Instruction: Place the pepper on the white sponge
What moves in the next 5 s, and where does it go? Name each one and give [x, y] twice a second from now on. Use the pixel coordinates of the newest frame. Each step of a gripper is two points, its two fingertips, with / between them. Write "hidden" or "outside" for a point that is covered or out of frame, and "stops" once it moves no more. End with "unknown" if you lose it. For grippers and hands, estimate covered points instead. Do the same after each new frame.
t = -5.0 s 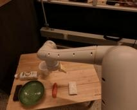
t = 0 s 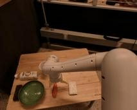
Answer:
red pepper: [55, 90] [55, 90] [56, 90] [57, 90] [57, 90] [58, 90] [59, 90] stops
robot's right gripper: [65, 83]/[50, 87] [65, 84]/[50, 88] [65, 86]/[50, 89] [64, 86]/[51, 89] [61, 88]/[54, 89] [59, 87]/[58, 87] [62, 83]/[61, 83] [61, 85]/[56, 87] [64, 84]/[51, 90] [66, 84]/[52, 90] [65, 85]/[52, 91]

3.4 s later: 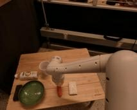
red pepper: [59, 90] [59, 90] [59, 89] [59, 89] [59, 90] [59, 90] [59, 89] [61, 86] [64, 83] [68, 81] [70, 82]
robot's right gripper: [61, 84]/[57, 85] [64, 84]/[52, 89] [66, 84]/[52, 90] [65, 84]/[52, 91] [64, 85]/[51, 93] [63, 86]/[53, 92] [59, 88]/[57, 89] [59, 86]/[58, 86] [62, 82]/[61, 82] [66, 79]/[65, 79] [74, 79]/[73, 79]

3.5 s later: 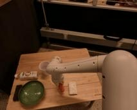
red pepper: [61, 86] [64, 83] [68, 81] [70, 82] [73, 82] [76, 83] [77, 83] [77, 85] [76, 87] [75, 88] [74, 88]
robot's right gripper: [59, 86]/[58, 86] [62, 82]/[61, 82] [66, 79]/[65, 79] [74, 79]/[73, 79] [75, 80]/[74, 81] [76, 81]/[75, 81] [75, 82]/[75, 82] [75, 84]/[74, 84] [73, 86]/[73, 86] [73, 87]/[72, 87] [72, 87]/[71, 88]

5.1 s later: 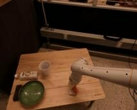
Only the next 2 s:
red pepper: [74, 88] [74, 83] [74, 85] [75, 86] [74, 87]
robot's right gripper: [72, 87]/[71, 88] [72, 82]/[71, 82] [72, 83]/[71, 84] [72, 84]/[71, 85] [72, 86]/[71, 86]

